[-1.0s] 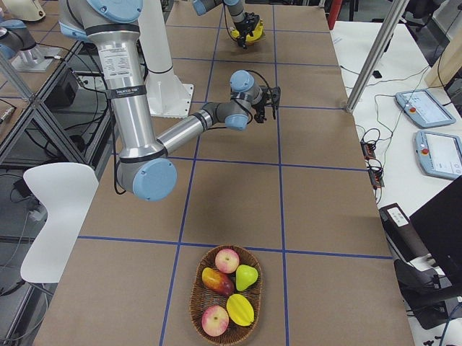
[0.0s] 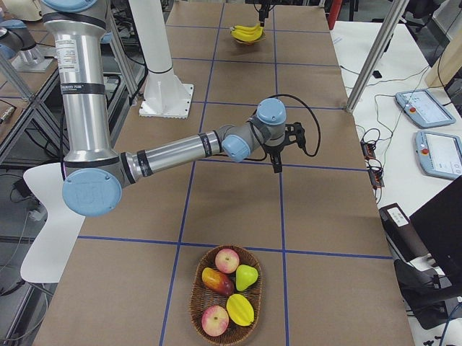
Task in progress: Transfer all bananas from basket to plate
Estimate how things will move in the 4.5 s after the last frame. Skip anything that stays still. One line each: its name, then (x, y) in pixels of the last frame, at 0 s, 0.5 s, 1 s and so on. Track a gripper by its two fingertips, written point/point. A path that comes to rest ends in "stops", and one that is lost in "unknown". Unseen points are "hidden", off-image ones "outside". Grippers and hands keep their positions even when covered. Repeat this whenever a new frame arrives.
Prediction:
robot's left gripper: (267, 16)/(263, 25) (267, 14)/(264, 21) (264, 11)/(261, 18) (264, 6)/(262, 13) (265, 3)/(263, 10) stops
robot's right gripper: (272, 149)/(277, 170) (268, 166)/(276, 187) (265, 170)/(273, 191) stops

